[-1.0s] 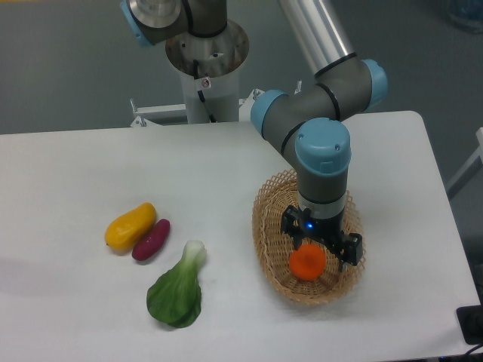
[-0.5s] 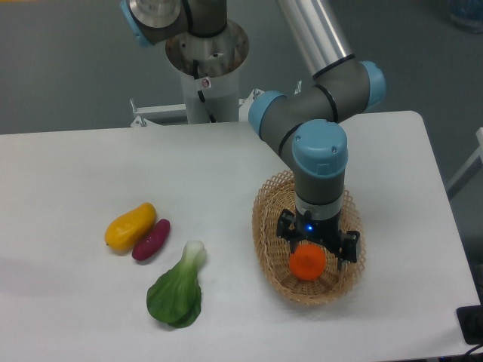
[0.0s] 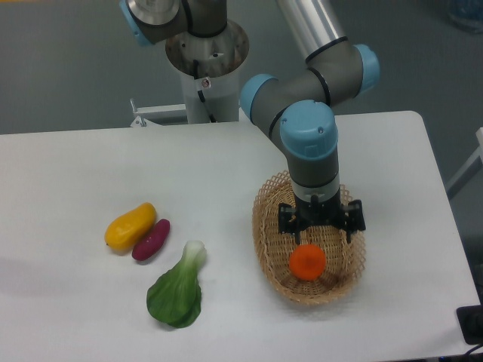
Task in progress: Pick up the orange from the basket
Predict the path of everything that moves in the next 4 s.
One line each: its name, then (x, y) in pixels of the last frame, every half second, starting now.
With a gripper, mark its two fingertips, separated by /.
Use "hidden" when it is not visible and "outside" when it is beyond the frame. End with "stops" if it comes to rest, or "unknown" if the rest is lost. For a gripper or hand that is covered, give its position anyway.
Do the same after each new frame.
orange: (307, 262) (307, 262) (307, 262) (307, 262) (307, 262) (309, 263) (318, 256) (301, 247) (263, 228)
gripper: (349, 239)/(302, 239) (336, 230)/(297, 246) (336, 248)/(299, 266) (331, 254)/(294, 271) (330, 256)/(293, 273) (324, 261)/(299, 272) (335, 254)/(306, 263) (325, 250)/(289, 254) (280, 236)/(247, 228)

